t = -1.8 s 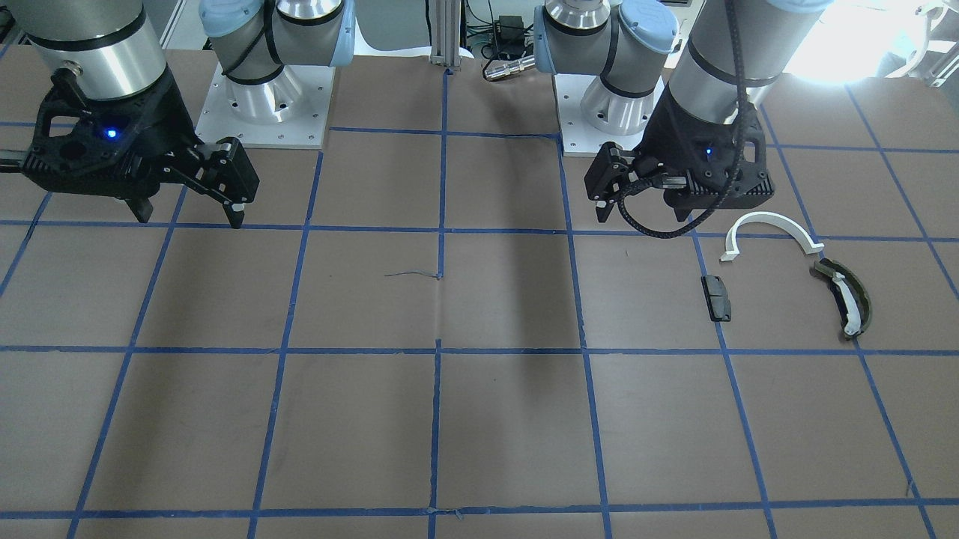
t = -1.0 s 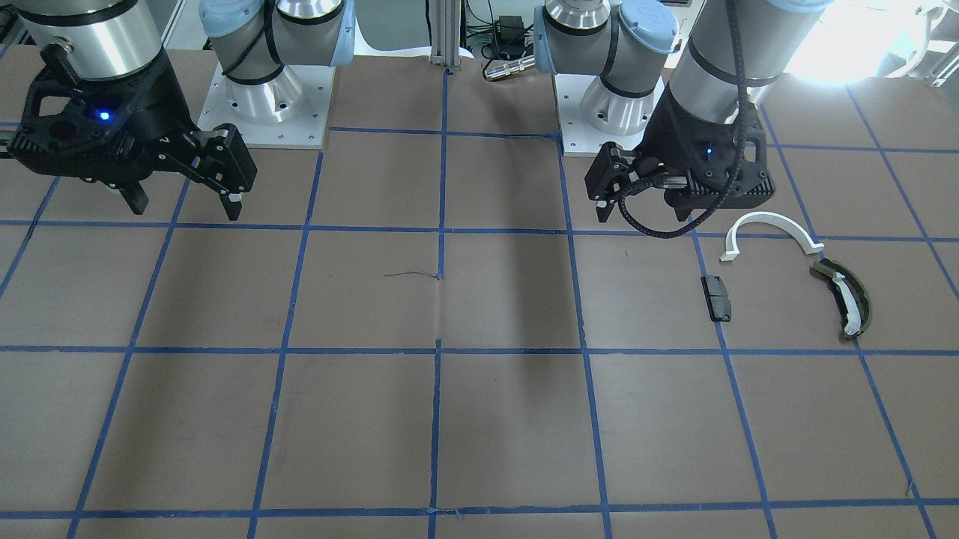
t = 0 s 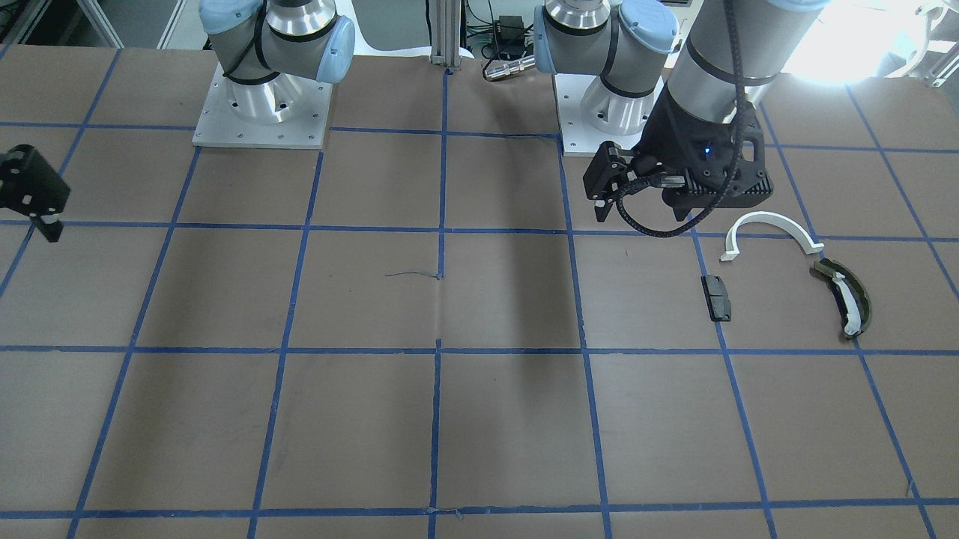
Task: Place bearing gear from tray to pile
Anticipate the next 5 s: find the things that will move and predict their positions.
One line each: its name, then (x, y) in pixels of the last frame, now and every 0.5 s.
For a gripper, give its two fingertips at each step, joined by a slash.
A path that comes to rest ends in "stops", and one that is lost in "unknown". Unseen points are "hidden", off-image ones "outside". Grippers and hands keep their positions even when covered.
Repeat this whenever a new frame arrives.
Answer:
robot's right gripper: (50, 235)/outside outside outside outside outside outside outside outside outside (34, 275)/(13, 279) (274, 276)/(256, 278)

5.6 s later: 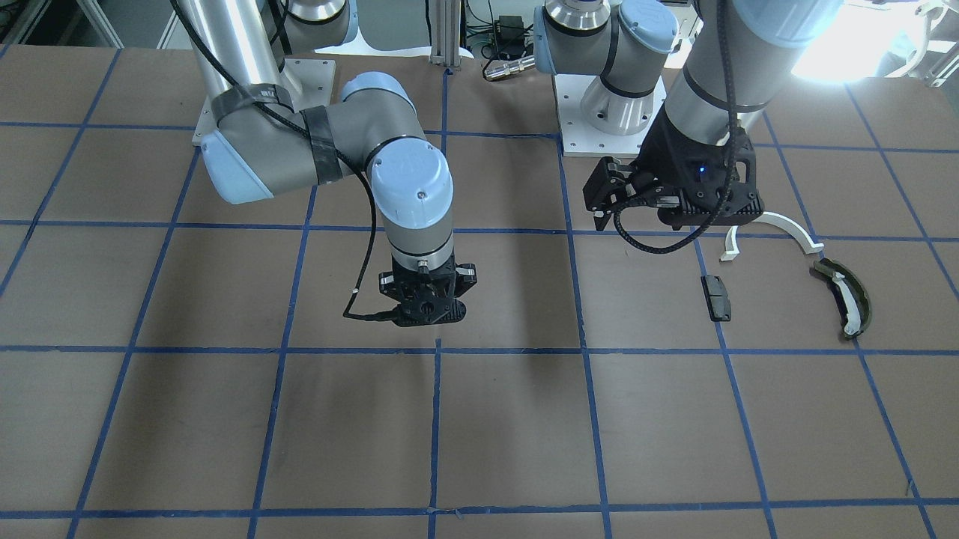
robot's left gripper: (669, 226)/(600, 227) (665, 254)/(601, 256) (640, 268)/(580, 271) (549, 284)/(492, 292) (482, 304)/(428, 308) (475, 317)/(423, 317) (474, 323)/(425, 322) (459, 325)/(436, 325) (454, 324)/(440, 324) (526, 311)/(511, 311) (662, 303)/(647, 303)
robot's right gripper: (437, 301)/(423, 302) (461, 315)/(446, 318) (458, 310)/(411, 323) (283, 311)/(214, 331) (46, 308)/outside outside outside outside outside outside outside

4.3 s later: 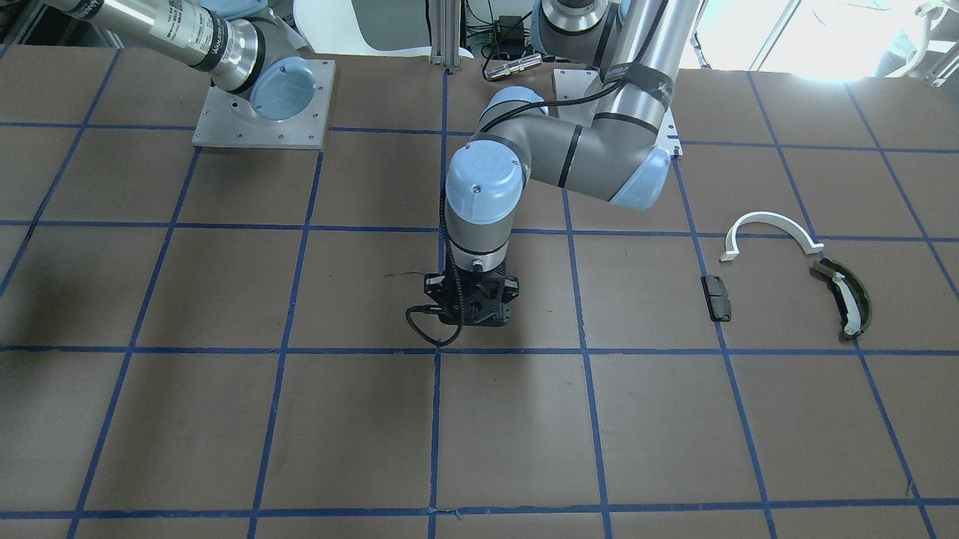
robot's left gripper: (474, 317)/(460, 317) (598, 308)/(583, 308) (719, 290)/(704, 290) (768, 271)/(755, 270) (770, 290)/(758, 289) (799, 309)/(766, 305) (806, 335)/(758, 326) (717, 333)/(668, 326) (609, 315)/(563, 312) (526, 316)/(482, 317) (487, 335)/(442, 337)
robot's right gripper: outside outside outside (195, 316)/(176, 319) (398, 315)/(381, 316) (458, 323)/(444, 326) (471, 336)/(453, 340) (480, 335)/(424, 348) (380, 276)/(310, 284) (288, 199)/(210, 205) (282, 193)/(203, 199)

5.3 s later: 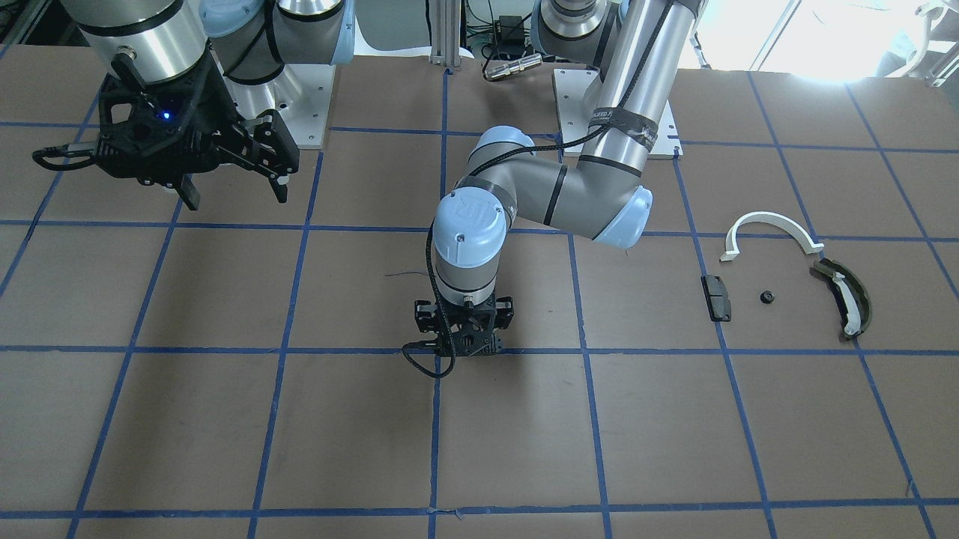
robot's left gripper: (483, 336)/(442, 338) (483, 336)/(443, 338) (482, 336)/(444, 338) (478, 338)/(449, 339) (471, 339)/(458, 340) (512, 337)/(498, 338) (675, 330)/(660, 330) (797, 296)/(784, 294) (805, 289)/(793, 288) (792, 294)/(780, 292) (793, 298)/(780, 296)

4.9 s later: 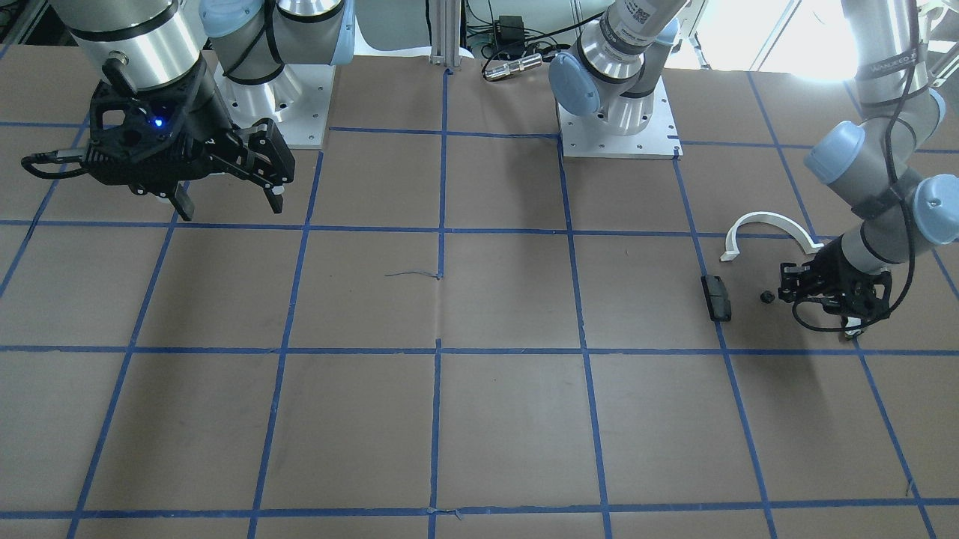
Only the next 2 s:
robot's left gripper: (793, 298)/(781, 296) (797, 300)/(778, 298) (824, 302)/(775, 295) (790, 269)/(734, 261) (741, 197)/(671, 193)

